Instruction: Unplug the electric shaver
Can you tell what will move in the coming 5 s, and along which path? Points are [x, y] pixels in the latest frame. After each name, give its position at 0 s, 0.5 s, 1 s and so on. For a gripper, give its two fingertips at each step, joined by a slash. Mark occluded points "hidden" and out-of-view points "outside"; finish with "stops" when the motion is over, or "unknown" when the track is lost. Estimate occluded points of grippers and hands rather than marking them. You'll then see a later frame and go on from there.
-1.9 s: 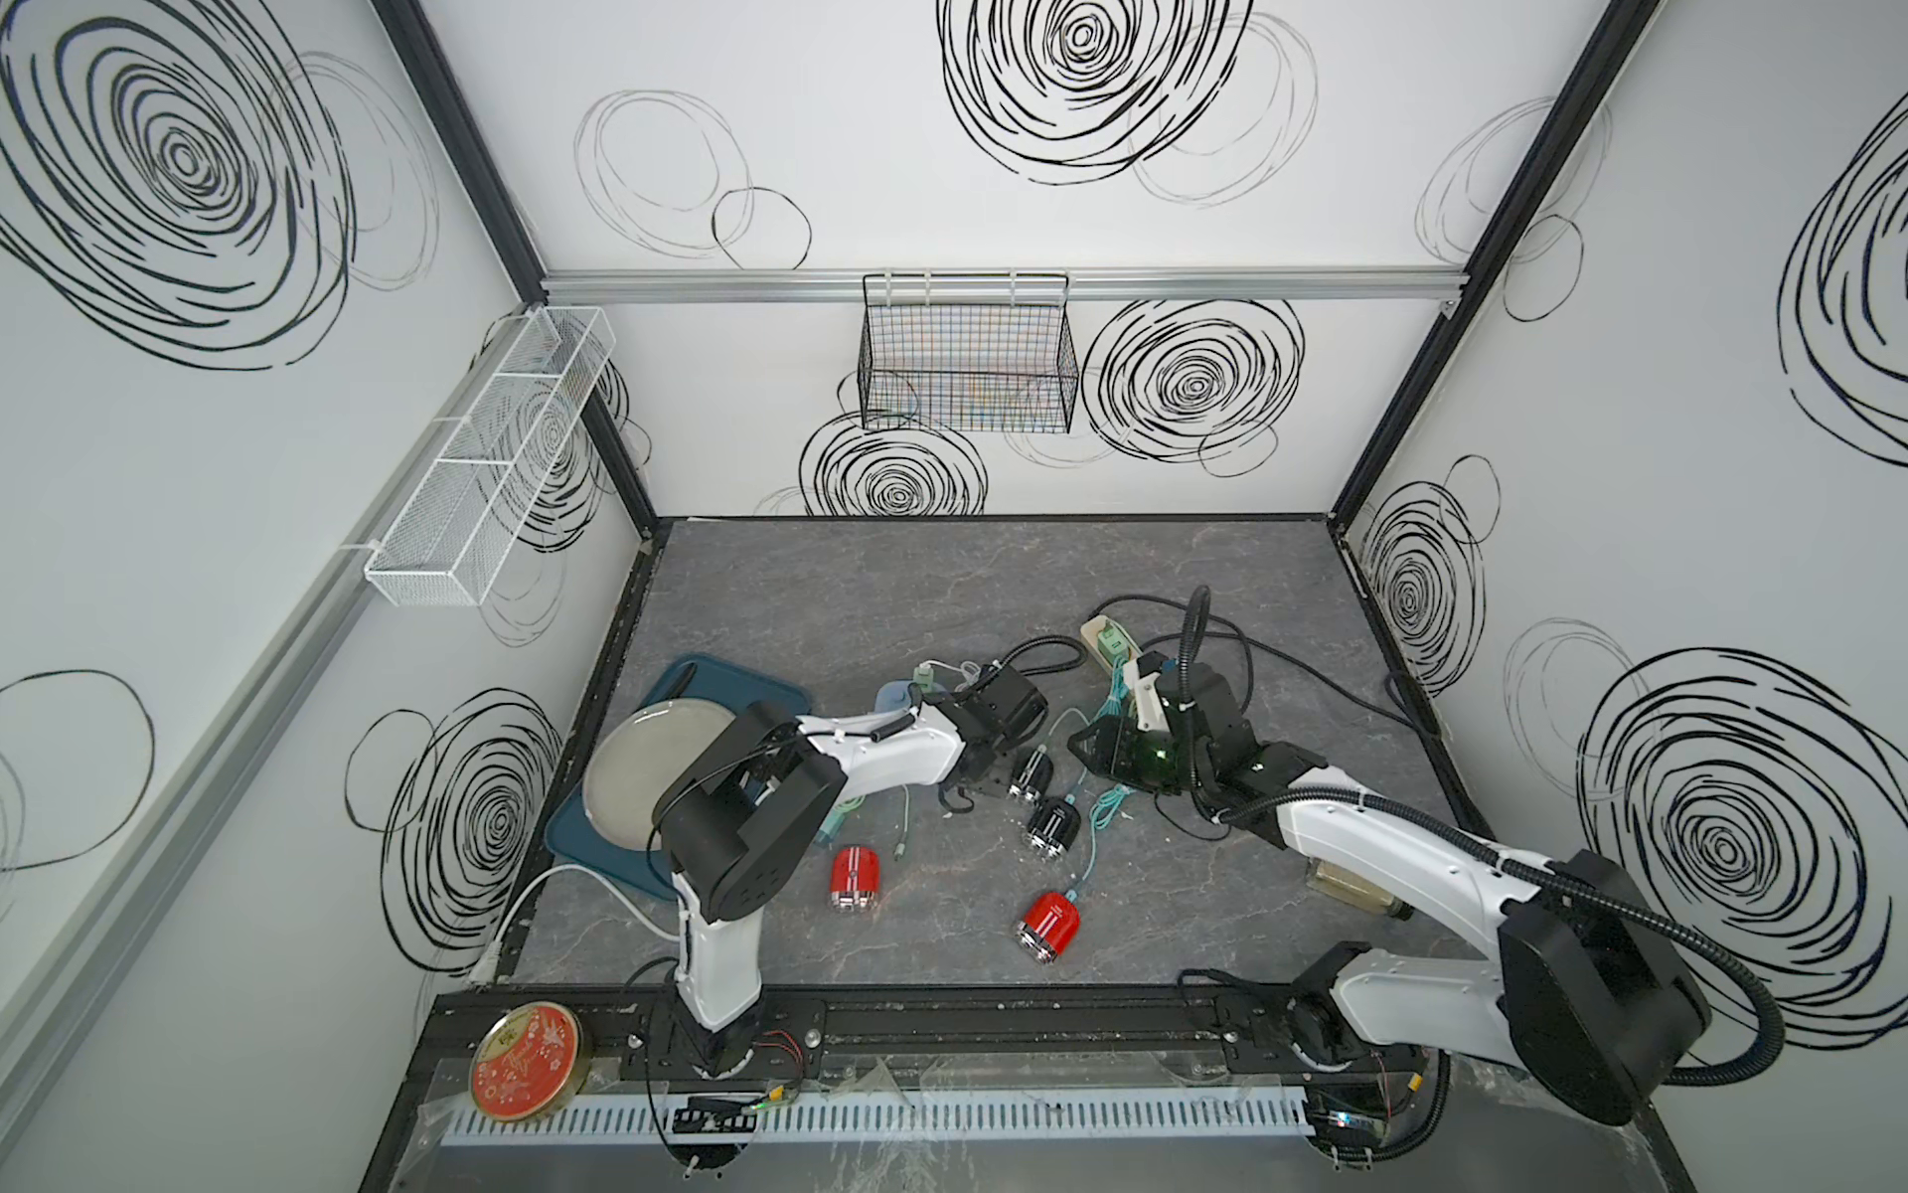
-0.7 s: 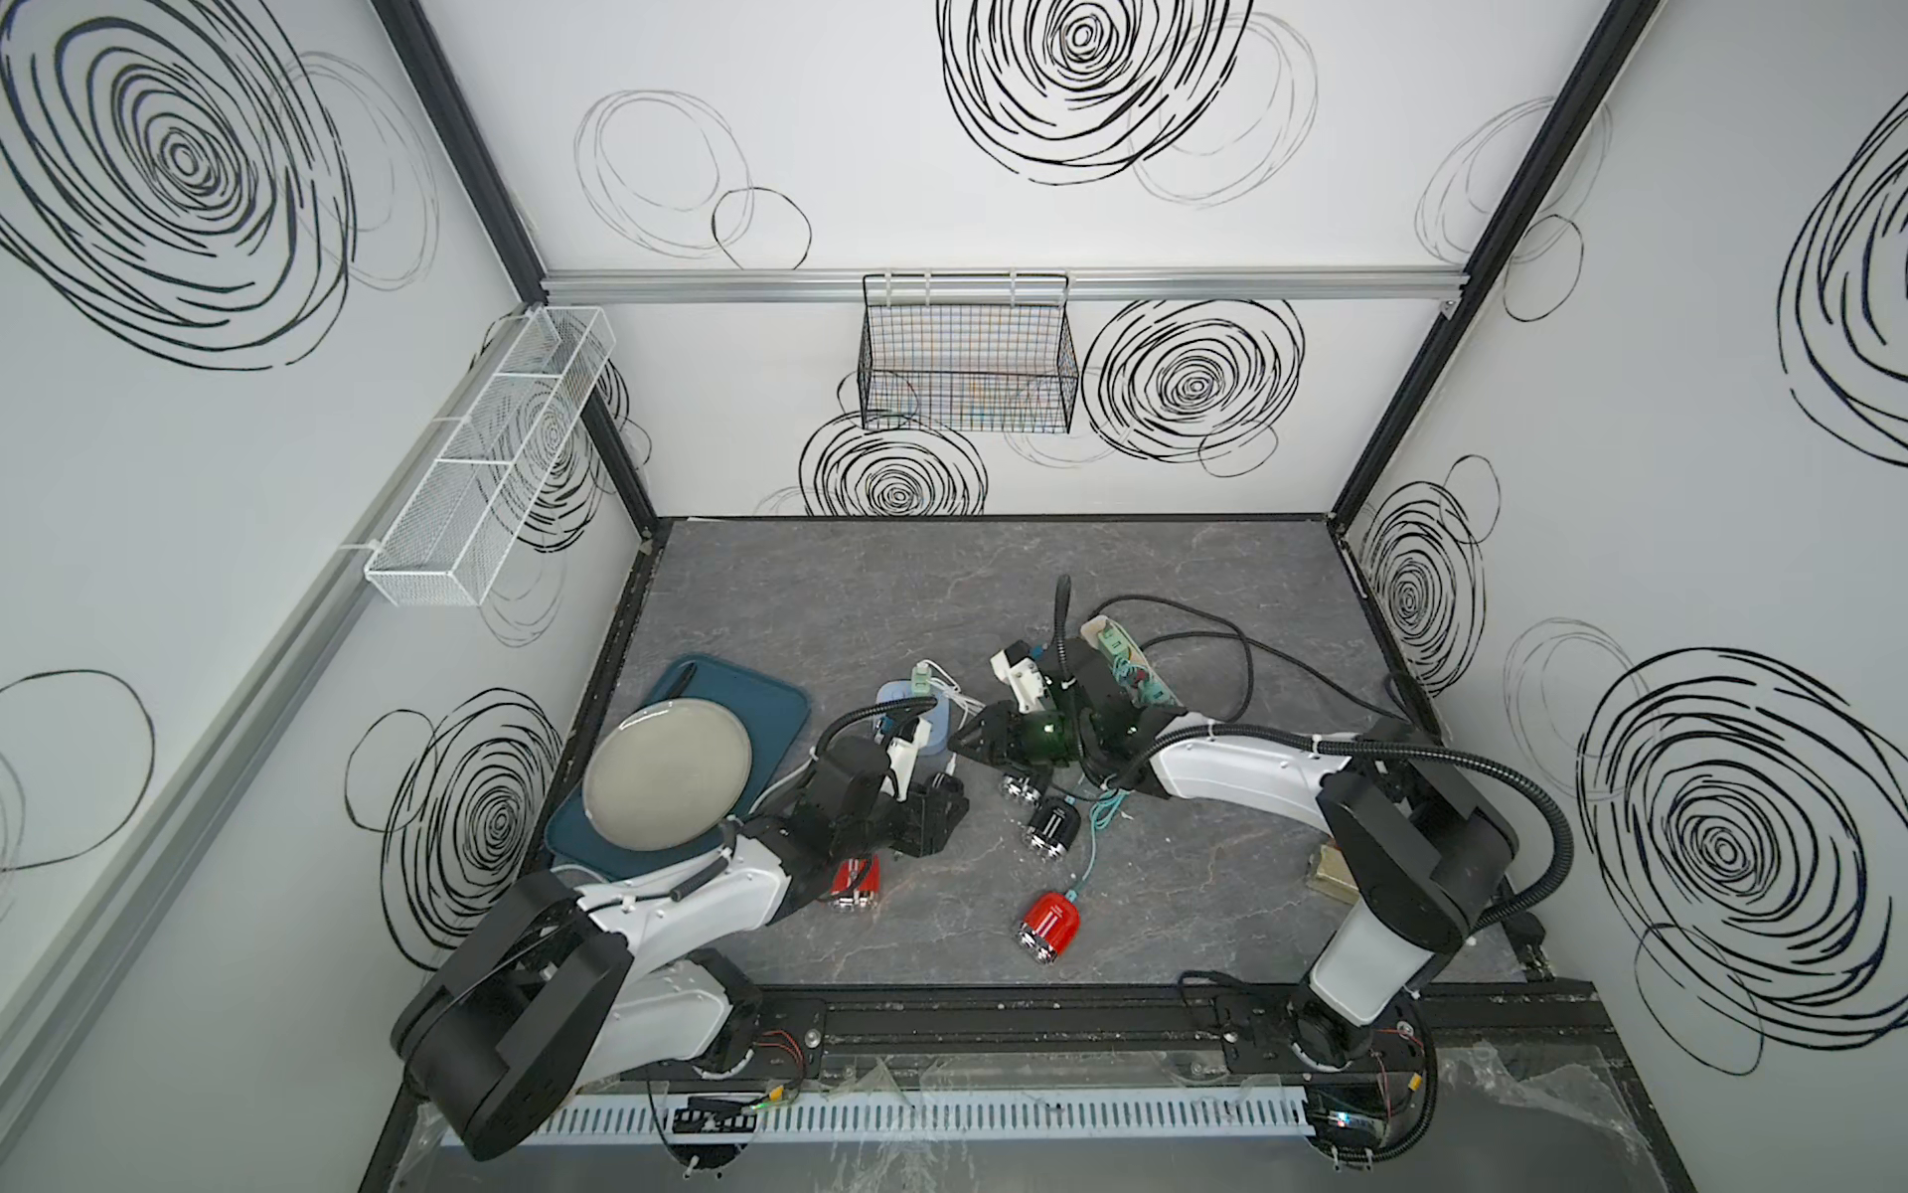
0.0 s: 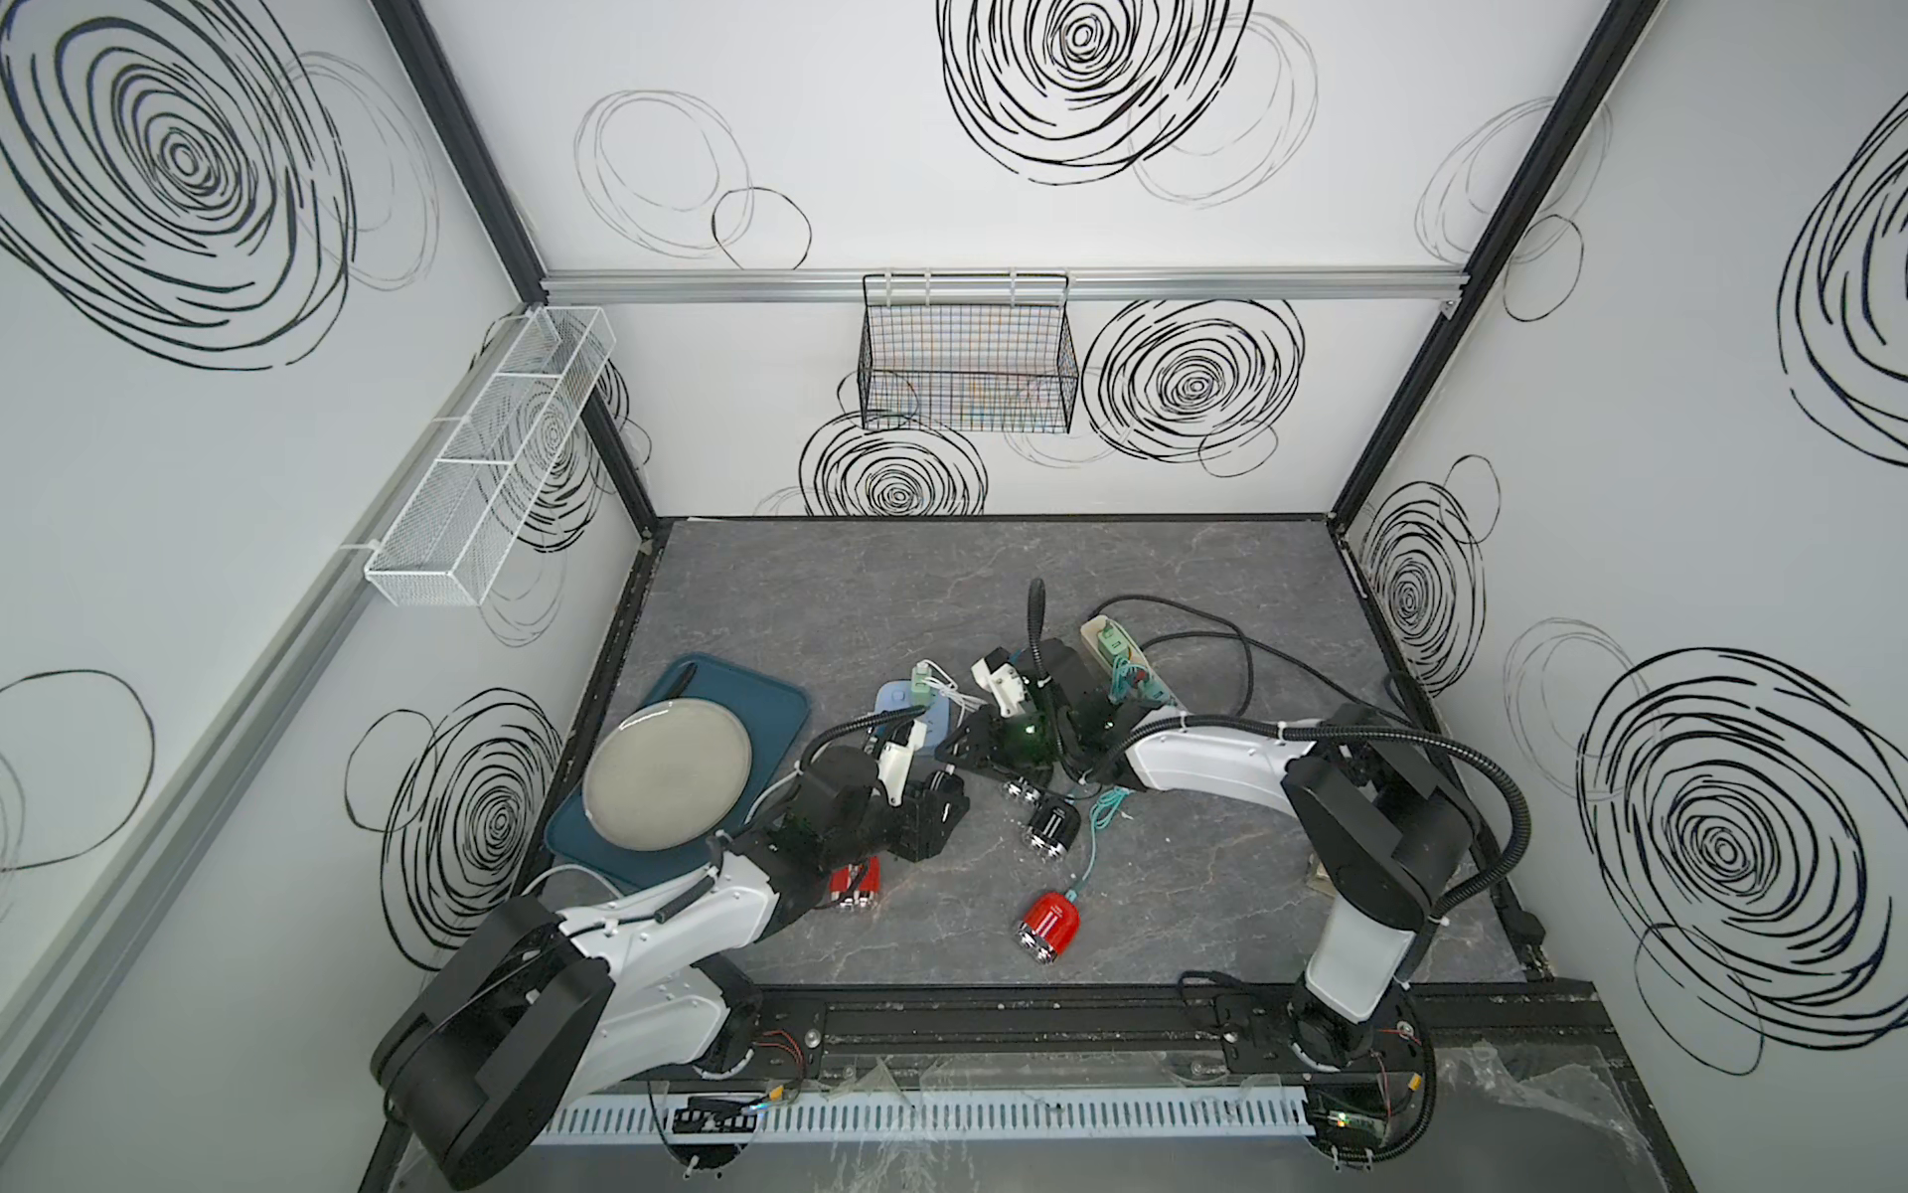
black electric shaver: [945, 790] [944, 792] [943, 796] [946, 793] [949, 789] [953, 783] [956, 780] [962, 781] [969, 778] stops
robot's left gripper: [932, 791]/[967, 804] [931, 791]/[966, 803] [935, 789]/[973, 804] [940, 801]/[972, 813] [946, 791]/[980, 807] [950, 786]/[983, 803] [953, 779]/[985, 797] [958, 782]/[990, 801] [962, 783]/[994, 802] stops
robot's right gripper: [935, 755]/[948, 760] [937, 762]/[941, 764] [936, 768]/[939, 769] [939, 767]/[942, 768] [946, 755]/[949, 756] [949, 750]/[953, 750] [954, 746]/[956, 746] [959, 747]/[962, 747] [966, 748]/[969, 749] stops

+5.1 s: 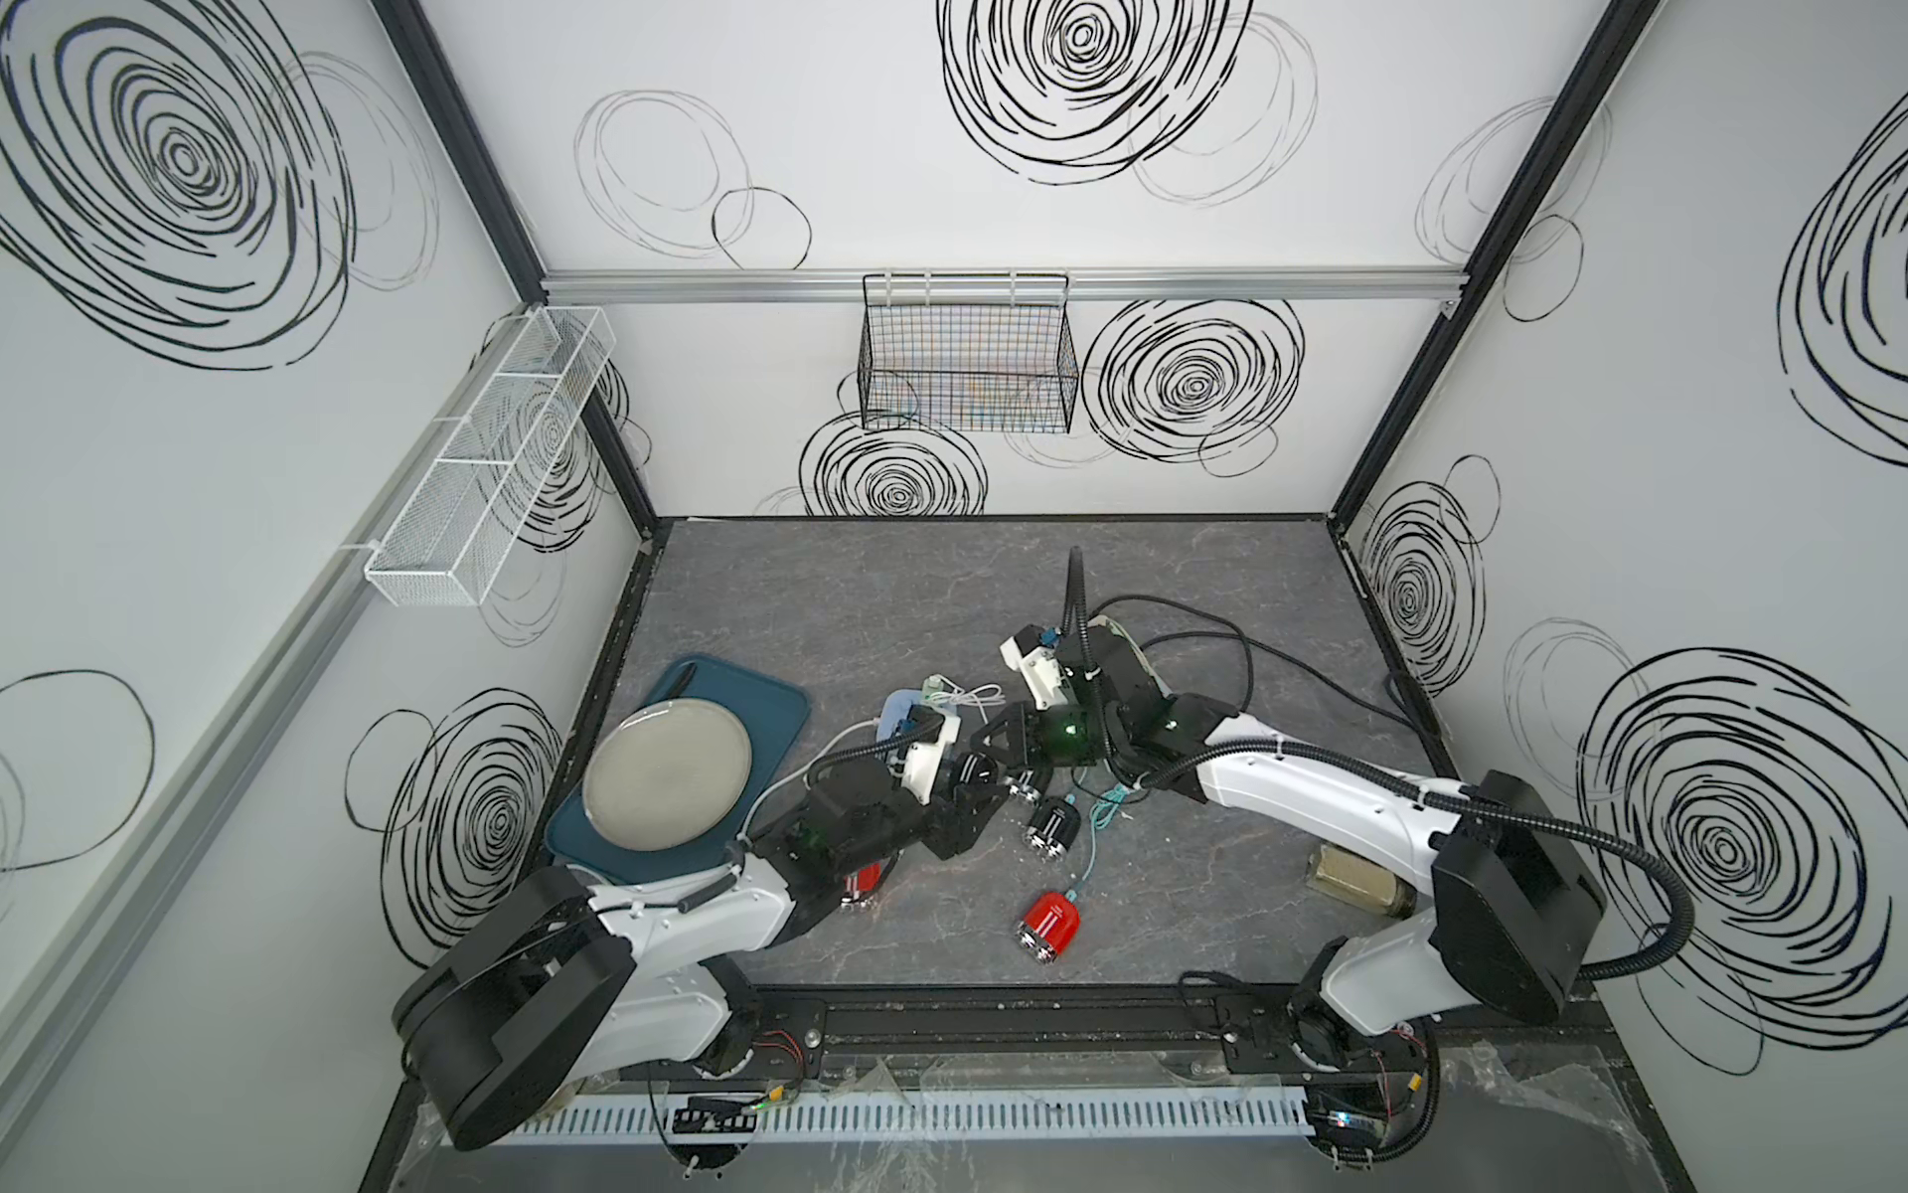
black electric shaver: [981, 769] [984, 767] [990, 761] [992, 758] [993, 758] [966, 810] [946, 840] [960, 829] hidden hidden hidden
light blue power socket: [915, 719] [915, 719] [918, 722] [918, 722] [918, 722] [923, 727] [962, 742] stops
light green charger plug: [933, 692] [933, 692] [936, 695] [939, 695] [939, 695] [942, 704] [978, 714] stops
white charging cable: [966, 698] [969, 698] [972, 695] [974, 692] [975, 692] [989, 670] [1002, 660] [996, 666] [980, 695] [974, 705] [972, 709]
robot's left gripper: [972, 772]/[1004, 793] [977, 771]/[1008, 792] [980, 769]/[1011, 791] [981, 764]/[1012, 786] [983, 765]/[1014, 786] [979, 769]/[1010, 791] [940, 842]/[973, 860] [946, 826]/[984, 844] [904, 882]/[947, 897] [887, 887]/[932, 894] [881, 888]/[936, 896]
robot's right gripper: [977, 737]/[980, 737] [983, 734]/[987, 734] [989, 730]/[992, 731] [991, 724]/[994, 724] [993, 725]/[996, 725] [998, 706]/[1001, 707] [1020, 645]/[1023, 645] [979, 712]/[982, 712] [969, 773]/[973, 773] stops

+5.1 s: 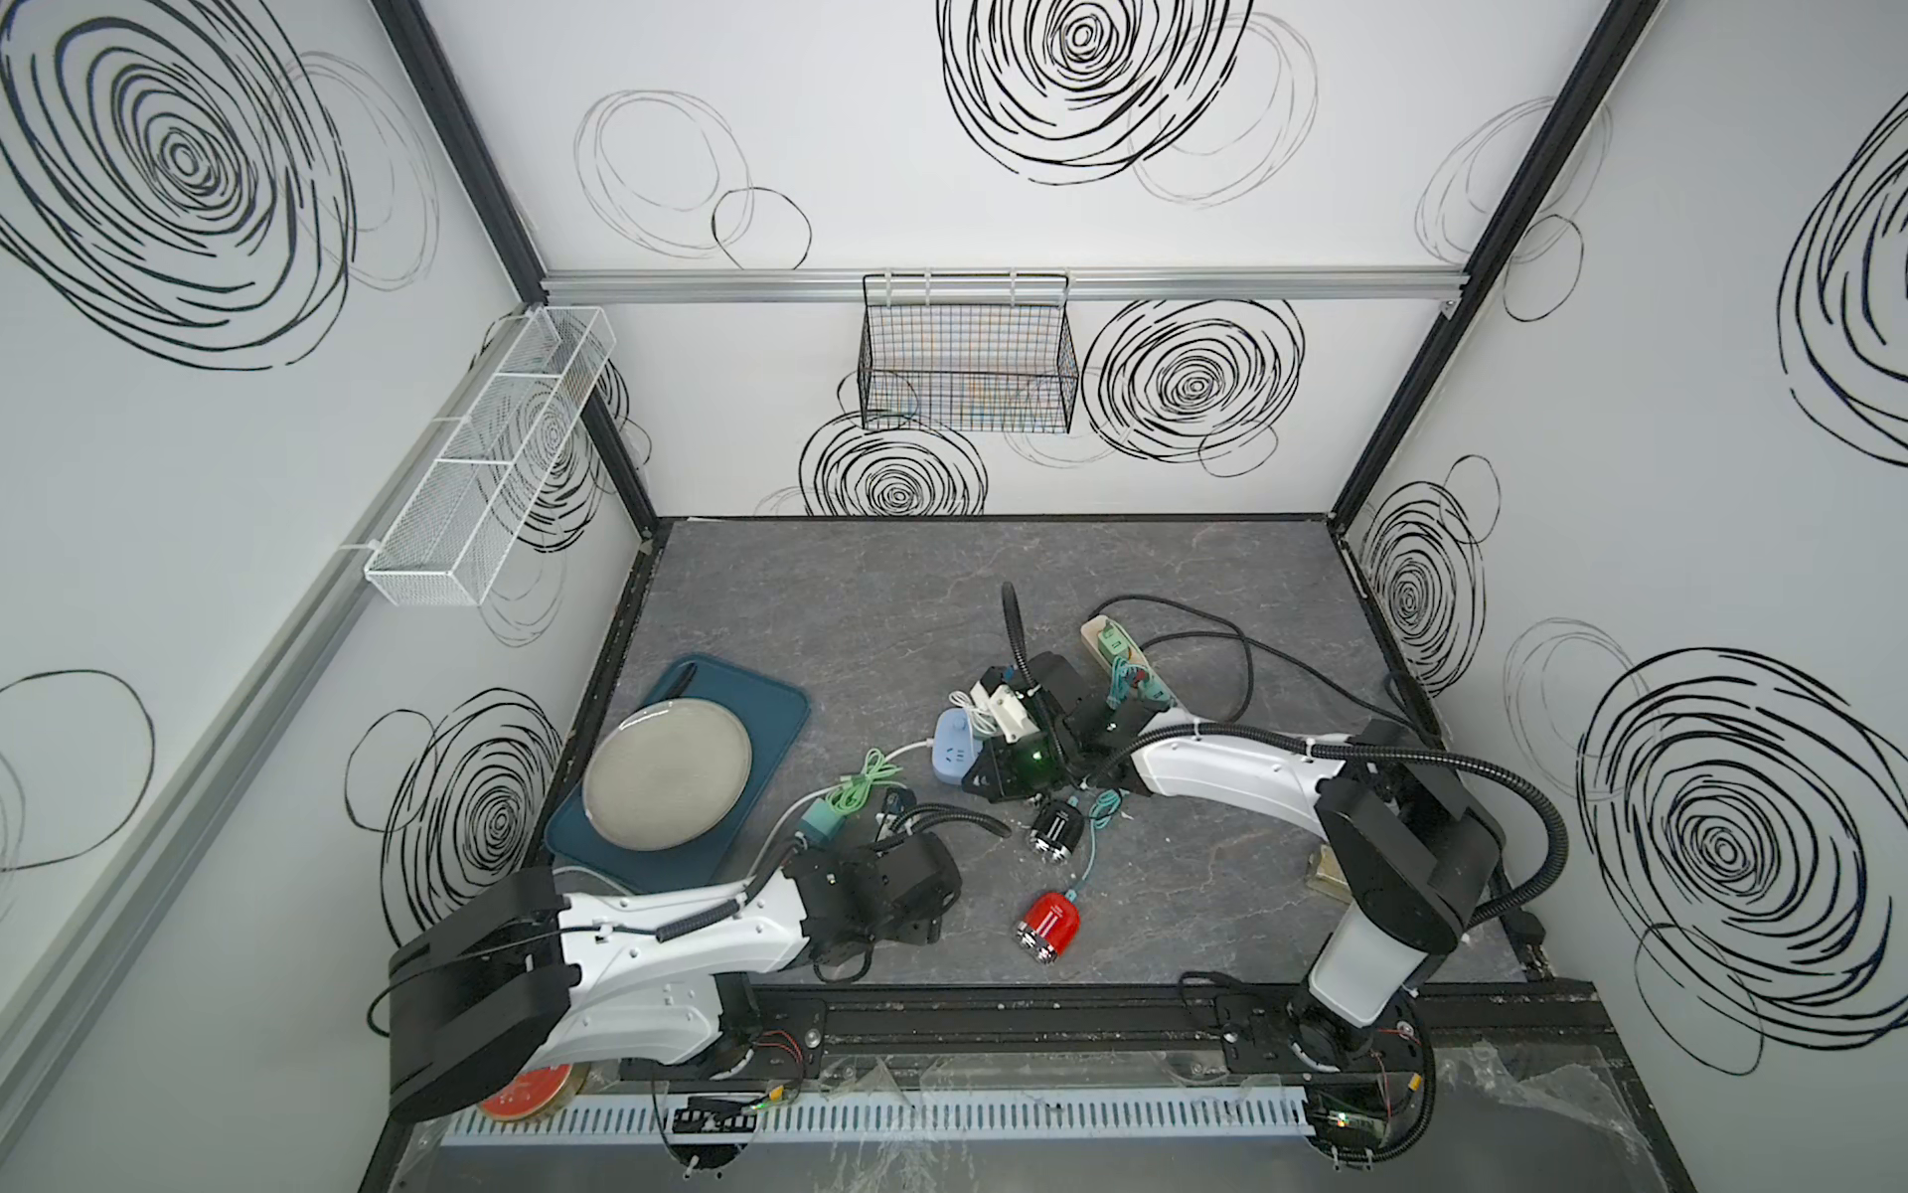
white charging cable: [972, 710] [975, 719] [998, 731] [1007, 737] [986, 743] [979, 745] [969, 750] stops
robot's left gripper: [879, 888]/[936, 897] [885, 837]/[949, 839] [889, 758]/[946, 758] [967, 687]/[1032, 697] [965, 703]/[1012, 713] [976, 715]/[997, 720] stops
robot's right gripper: [965, 786]/[968, 786] [965, 789]/[990, 786] [1013, 754]/[1042, 749] [1064, 752]/[1089, 751] [1073, 757]/[1098, 757] [1069, 762]/[1091, 762] [1024, 742]/[1047, 747] [995, 720]/[1018, 732] stops

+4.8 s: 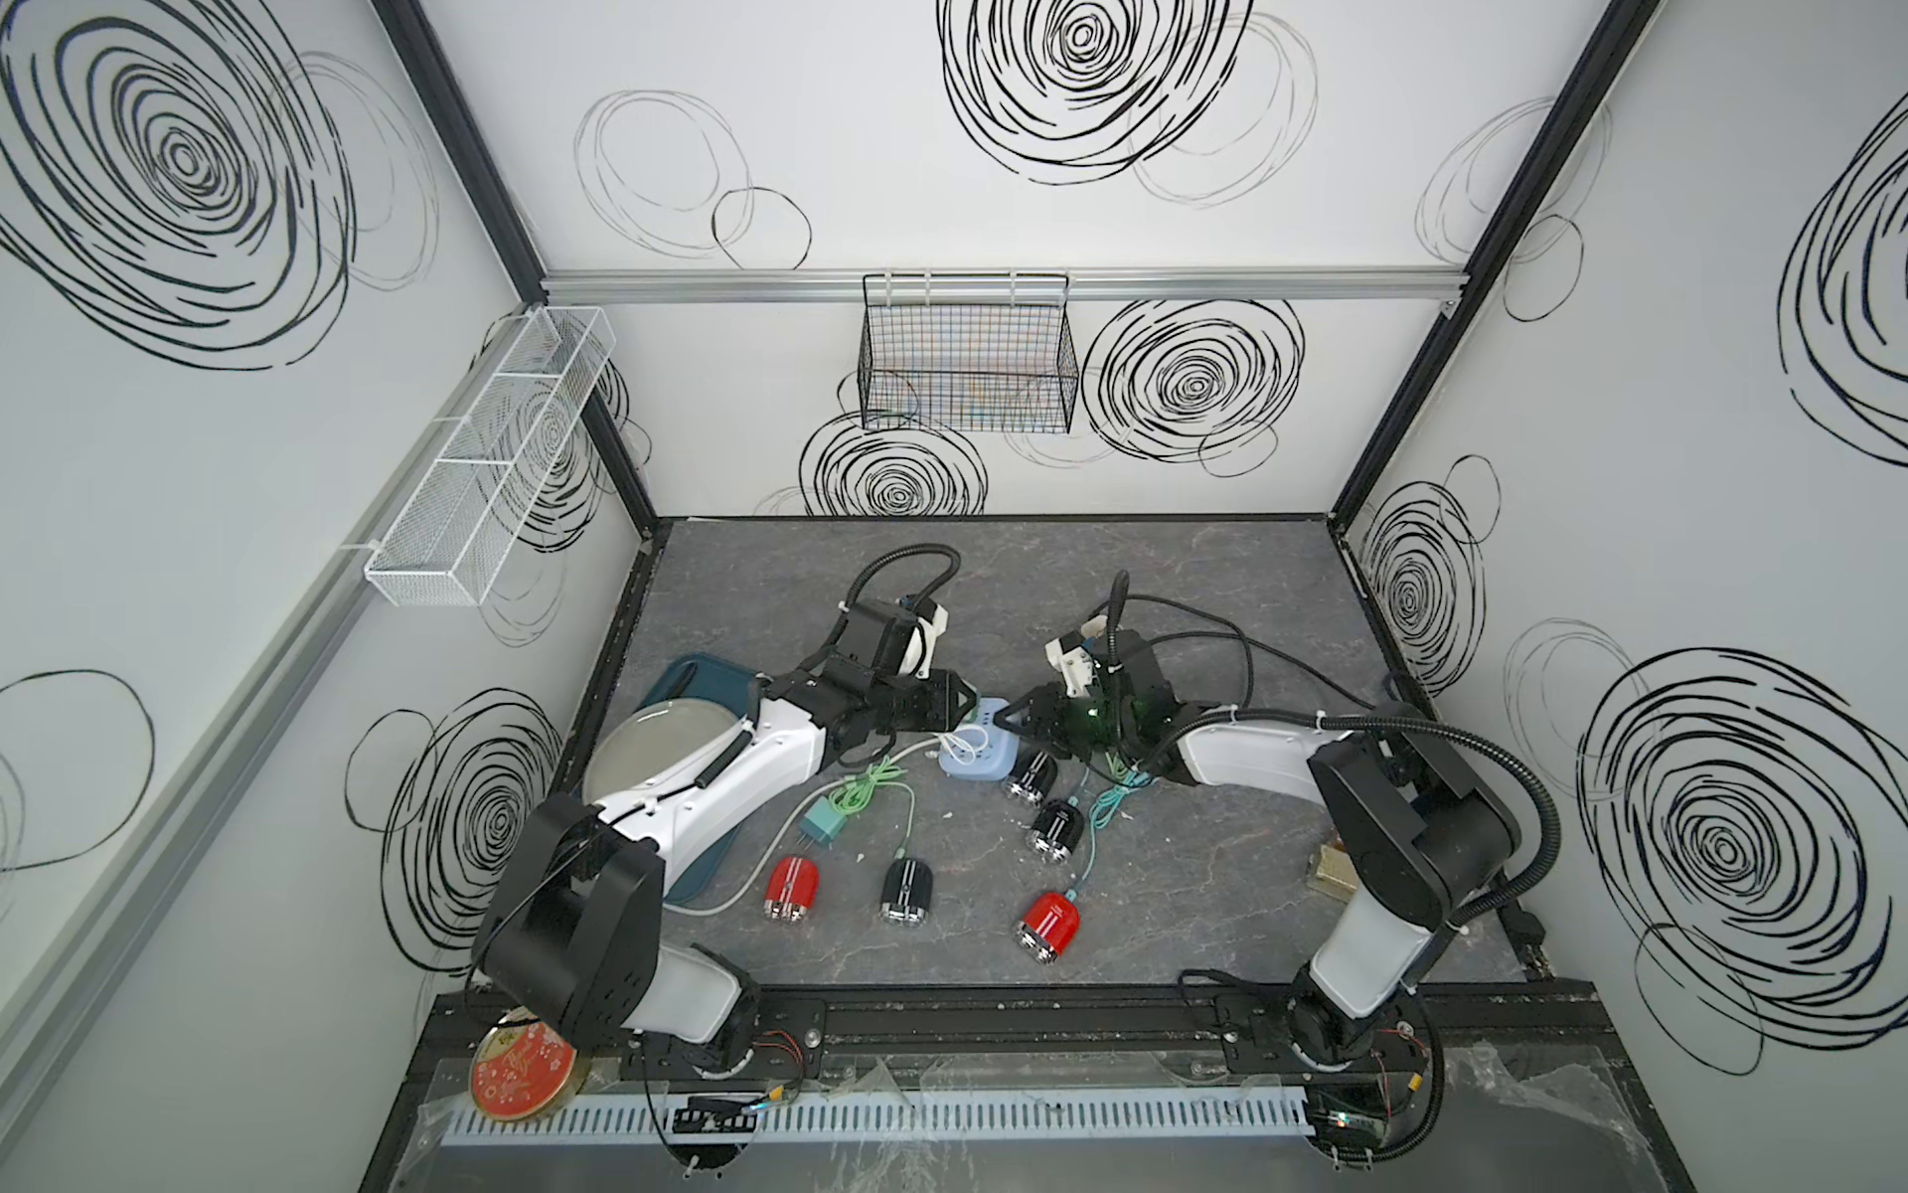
light blue power socket: [978, 743] [968, 722] [932, 683] stops
white charging cable: [957, 743] [946, 773] [918, 792] [918, 805] [935, 820] [930, 817] [925, 814] [907, 817] hidden [903, 817] [903, 817]
robot's left gripper: [957, 701]/[975, 701] [938, 726]/[959, 730] [904, 738]/[926, 741] [906, 752]/[928, 756] [946, 776]/[966, 784] [956, 777]/[973, 786] [934, 786]/[953, 795] [904, 751]/[952, 772] [993, 764]/[1043, 806] [1031, 876]/[1082, 926] [1055, 895]/[1106, 942]
robot's right gripper: [996, 719]/[1009, 729] [987, 706]/[999, 715] [948, 658]/[959, 667] [944, 654]/[967, 672] [988, 652]/[1016, 668] [1019, 678]/[1050, 691] [1036, 686]/[1069, 698] [1075, 696]/[1108, 707] [1118, 763]/[1148, 768] [1129, 818]/[1154, 825] [1137, 825]/[1162, 830]

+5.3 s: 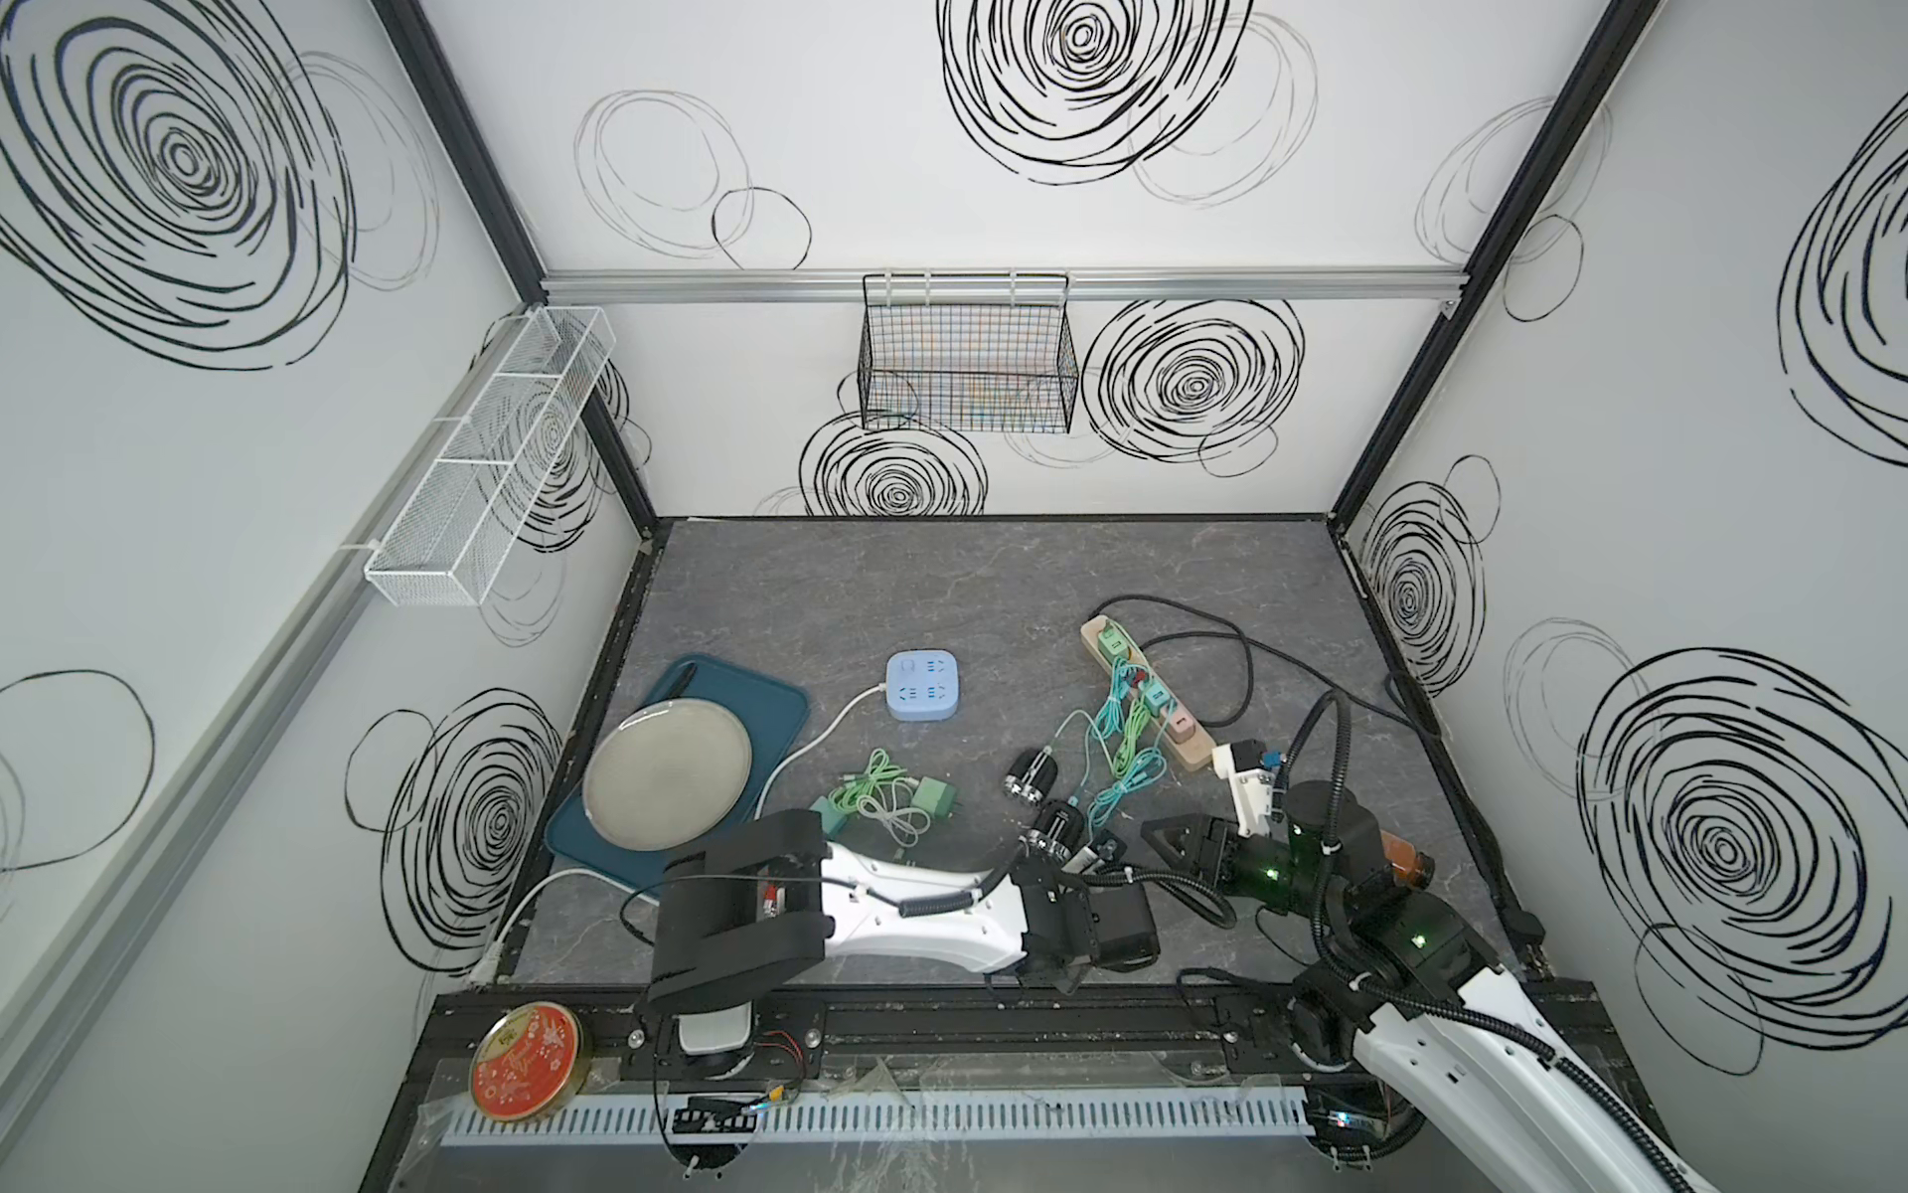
robot's right gripper: [1140, 833]/[1164, 836] [1136, 835]/[1161, 840] [1111, 846]/[1126, 855] [1070, 853]/[1084, 861] [1053, 858]/[1066, 864] [1049, 855]/[1057, 859] [1053, 849]/[1056, 851] [1058, 837]/[1062, 838] stops

